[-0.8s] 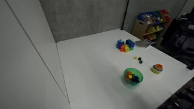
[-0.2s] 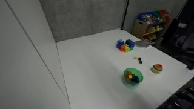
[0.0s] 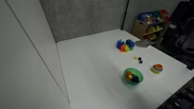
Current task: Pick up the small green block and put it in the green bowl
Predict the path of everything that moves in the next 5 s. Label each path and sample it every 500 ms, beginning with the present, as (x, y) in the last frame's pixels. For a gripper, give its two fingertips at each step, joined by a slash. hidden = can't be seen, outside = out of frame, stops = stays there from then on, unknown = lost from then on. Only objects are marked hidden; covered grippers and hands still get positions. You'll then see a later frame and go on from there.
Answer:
gripper: (186, 34)/(171, 35) (168, 39)/(155, 41) (159, 47)/(148, 49) (155, 54)/(144, 55) (153, 57)/(142, 58) (152, 57)/(142, 57) (150, 58)/(140, 57) (147, 60)/(138, 58) (146, 62)/(138, 60) (143, 62)/(139, 61) (140, 59)/(138, 59)

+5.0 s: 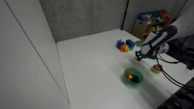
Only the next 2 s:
small dark green block: (139, 60) (138, 60) (142, 65) (138, 76) (138, 77)
gripper: (140, 59)/(138, 59) (139, 59)/(136, 58) (143, 65)/(140, 64) (151, 65)/(142, 65) (159, 58)/(149, 61)

